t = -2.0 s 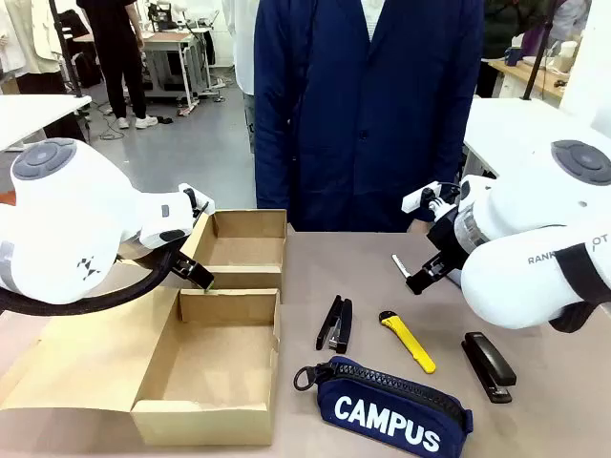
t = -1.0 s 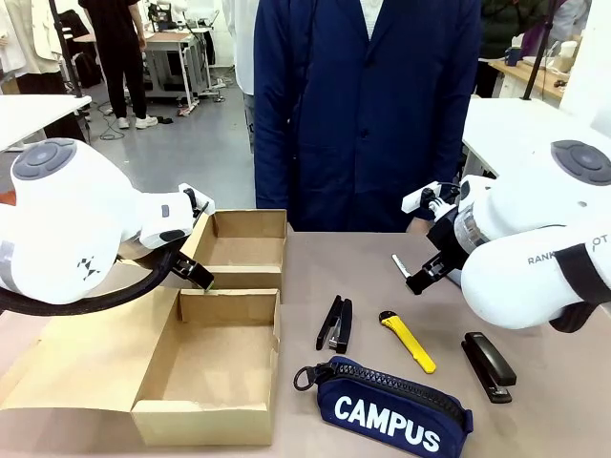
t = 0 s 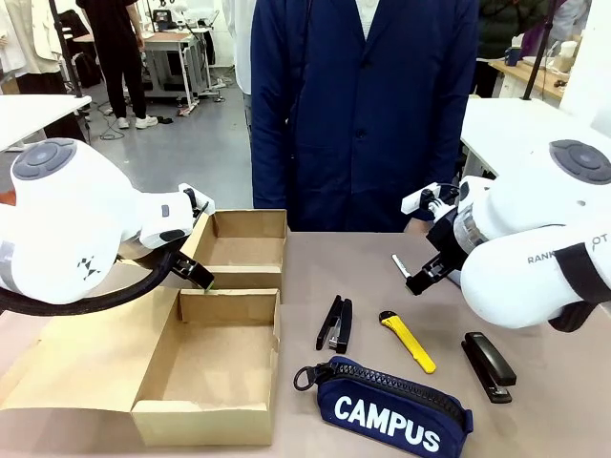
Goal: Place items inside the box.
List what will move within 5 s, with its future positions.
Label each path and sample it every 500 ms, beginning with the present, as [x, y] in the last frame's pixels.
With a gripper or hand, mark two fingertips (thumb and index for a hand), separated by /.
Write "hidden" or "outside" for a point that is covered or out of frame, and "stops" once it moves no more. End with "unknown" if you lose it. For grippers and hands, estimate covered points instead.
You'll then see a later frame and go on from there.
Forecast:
light blue pencil case: [490, 279] [490, 279] [490, 279] [490, 279] [490, 279] [490, 279] [490, 279] [448, 234] [371, 210] [297, 208] [237, 225]
hand on the left: outside outside outside outside outside outside outside [330, 202]/[326, 222] [322, 178]/[314, 205] [294, 171]/[282, 197] [240, 198]/[222, 211]
hand on the right: [405, 240]/[411, 254] [406, 240]/[411, 254] [405, 240]/[411, 254] [404, 240]/[410, 254] [410, 233]/[416, 248] [427, 214]/[433, 232] [479, 261]/[510, 272] [456, 225]/[493, 242] [393, 182]/[406, 202] [368, 179]/[365, 197] [406, 228]/[410, 242]
robot's left gripper: [204, 284]/[172, 264] [198, 235]/[161, 229] outside outside outside stops
robot's right gripper: [439, 265]/[407, 287] [477, 231]/[438, 237] outside outside outside outside outside outside outside [569, 342]/[567, 324] [569, 344]/[568, 326]

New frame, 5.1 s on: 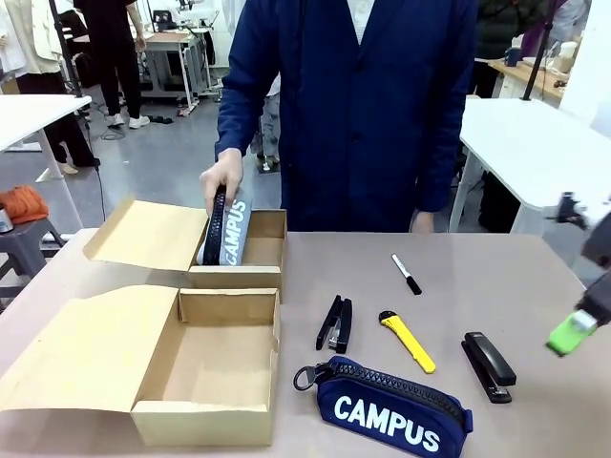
light blue pencil case: [225, 229] [228, 244] stops
navy CAMPUS pencil case: [391, 408] [391, 408] [391, 408] [391, 408] [391, 408] [391, 408] [404, 406] [420, 402] [436, 399] [458, 384] [406, 363]
hand on the left: [229, 203]/[210, 214] [232, 226]/[215, 237] [235, 236]/[218, 249] outside outside outside outside outside outside outside outside
hand on the right: [413, 238]/[419, 251] outside outside outside outside [381, 238]/[388, 250] [384, 238]/[390, 250] [387, 238]/[394, 250] [390, 238]/[397, 250] [394, 235]/[401, 246] [391, 229]/[399, 239]
robot's right gripper: [555, 350]/[554, 339] [450, 387]/[435, 424] [422, 389]/[400, 423] [418, 365]/[394, 402] [408, 392]/[386, 436] [393, 409]/[383, 429] [394, 409]/[385, 428] [394, 420]/[393, 423] [428, 418]/[425, 419] [450, 418]/[446, 418] [390, 363]/[386, 361]

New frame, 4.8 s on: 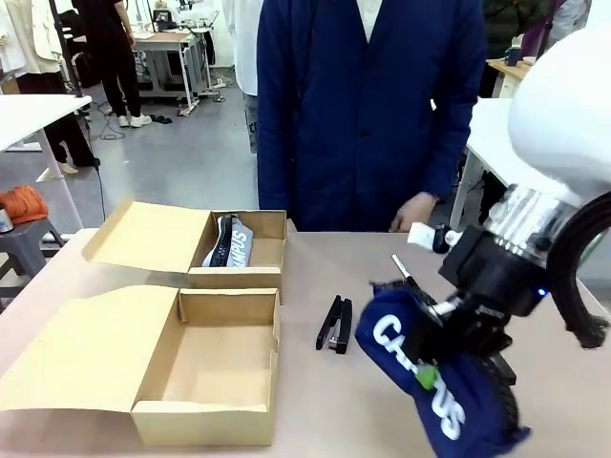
navy CAMPUS pencil case: [440, 374] [354, 347] [415, 365] [451, 375] [449, 374] [377, 333] [270, 316] [236, 323] [222, 335] [219, 355] [223, 360]
white marker with black cap: [407, 274] hidden hidden [379, 227] [330, 211] [269, 243] hidden hidden hidden hidden hidden
hand on the left: outside outside outside [324, 216]/[320, 228] [329, 207]/[322, 222] [281, 233]/[276, 251] [270, 239]/[262, 256] outside outside outside outside
hand on the right: [391, 229]/[399, 239] outside outside [394, 228]/[405, 246] [377, 208]/[378, 229] outside outside outside outside outside outside
robot's right gripper: [422, 389]/[418, 388] [344, 355]/[340, 353] [418, 379]/[413, 377] [429, 388]/[425, 386] [429, 389]/[424, 387] [372, 344]/[367, 342] [244, 316]/[241, 314] [248, 312]/[244, 310] [229, 336]/[225, 334] [222, 359]/[218, 358] [242, 374]/[205, 364]

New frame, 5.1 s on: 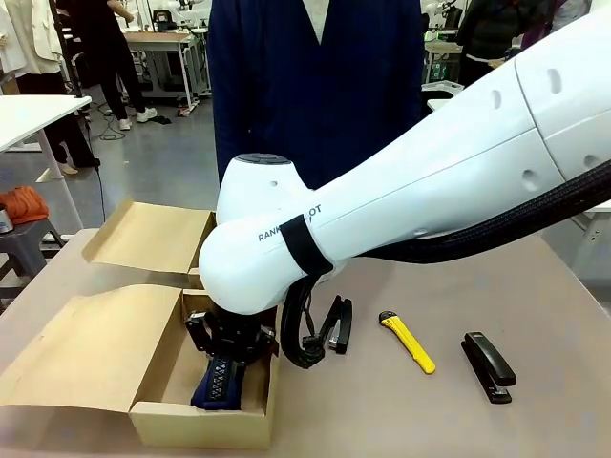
yellow utility knife: [407, 342] [407, 342] [407, 342] [407, 342] [407, 342] [407, 342] hidden hidden hidden [266, 260] [270, 261]
hand on the left: outside outside outside outside [397, 277]/[390, 289] [418, 336]/[401, 346] [390, 246]/[381, 263] [351, 212]/[344, 231] [305, 216]/[298, 233] [278, 213]/[273, 229] [323, 193]/[321, 203]
hand on the right: outside outside [392, 239]/[398, 251] [406, 239]/[411, 251] outside outside outside outside outside [419, 240]/[425, 253] [420, 240]/[426, 253]
robot's right gripper: [247, 372]/[201, 360] [245, 366]/[198, 353] [254, 337]/[198, 318] [258, 341]/[203, 322] [308, 313]/[255, 277] [337, 351]/[280, 316] [334, 347]/[278, 312] [371, 299]/[328, 253] [562, 214]/[607, 142] outside outside

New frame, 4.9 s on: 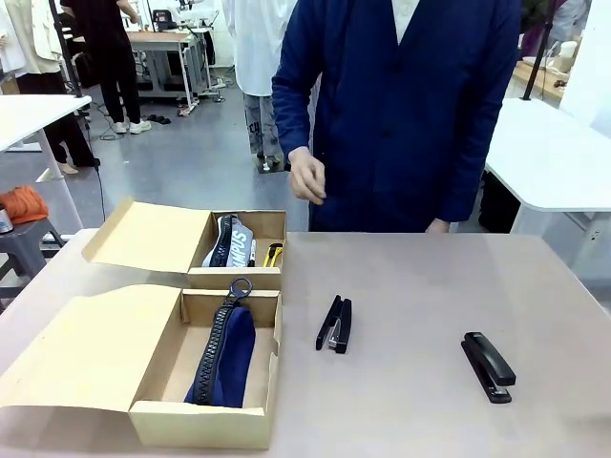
small black stapler: [335, 324] [335, 324] [335, 324] [335, 324] [335, 324] [335, 324] [335, 324] [324, 311] [296, 277] [268, 243] [253, 229]
hand on the left: [323, 193]/[321, 203] outside outside outside outside outside [348, 265]/[337, 284] [352, 307]/[329, 329] [315, 274]/[292, 291] [278, 241]/[255, 253] [258, 225]/[235, 235]
hand on the right: [424, 240]/[430, 254] [406, 237]/[412, 251] [397, 235]/[404, 248] [398, 236]/[404, 250] [400, 237]/[406, 250] [406, 237]/[412, 250] [413, 236]/[419, 250] stops
robot's right gripper: outside outside outside outside [525, 285]/[505, 255] [502, 302]/[460, 288] [524, 324]/[470, 322] [552, 356]/[493, 359] [514, 381]/[467, 387] [493, 389]/[479, 391] [488, 385]/[487, 385]

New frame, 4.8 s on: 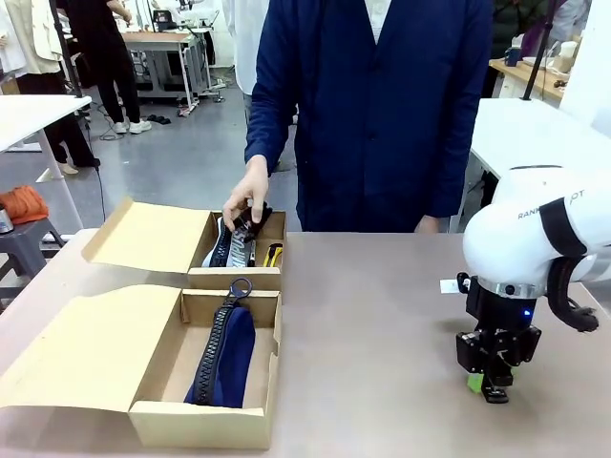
small black stapler: [251, 222] [256, 240] [259, 250] [260, 251] [260, 251] hidden hidden hidden hidden [260, 251] [260, 251]
large black stapler: [486, 367] [479, 363] [459, 355] [419, 348] [360, 354] [268, 365] [256, 380] [260, 385] stops
cardboard box with hinged lid: [196, 246] [196, 246] [196, 246] [196, 246] [196, 246] [196, 246] [196, 246] [196, 246] [196, 246] [202, 243] [225, 231]
hand on the left: [256, 221]/[233, 230] [260, 232]/[238, 242] [285, 220]/[272, 232] [318, 195]/[317, 207] outside outside outside outside outside [188, 179]/[187, 202] [191, 140]/[195, 175]
hand on the right: [414, 239]/[420, 252] [413, 238]/[419, 251] [410, 238]/[415, 251] [403, 238]/[409, 251] [398, 238]/[405, 251] outside [397, 238]/[404, 251] outside outside [173, 225]/[156, 260] [191, 185]/[158, 226]
robot's right gripper: [500, 382]/[472, 387] [495, 383]/[477, 385] [466, 360]/[454, 359] [450, 371]/[427, 367] [328, 361]/[303, 363] [267, 375]/[243, 381] [272, 362]/[211, 373] [274, 353]/[217, 361] [301, 336]/[241, 336] [470, 339]/[442, 310] [605, 329]/outside

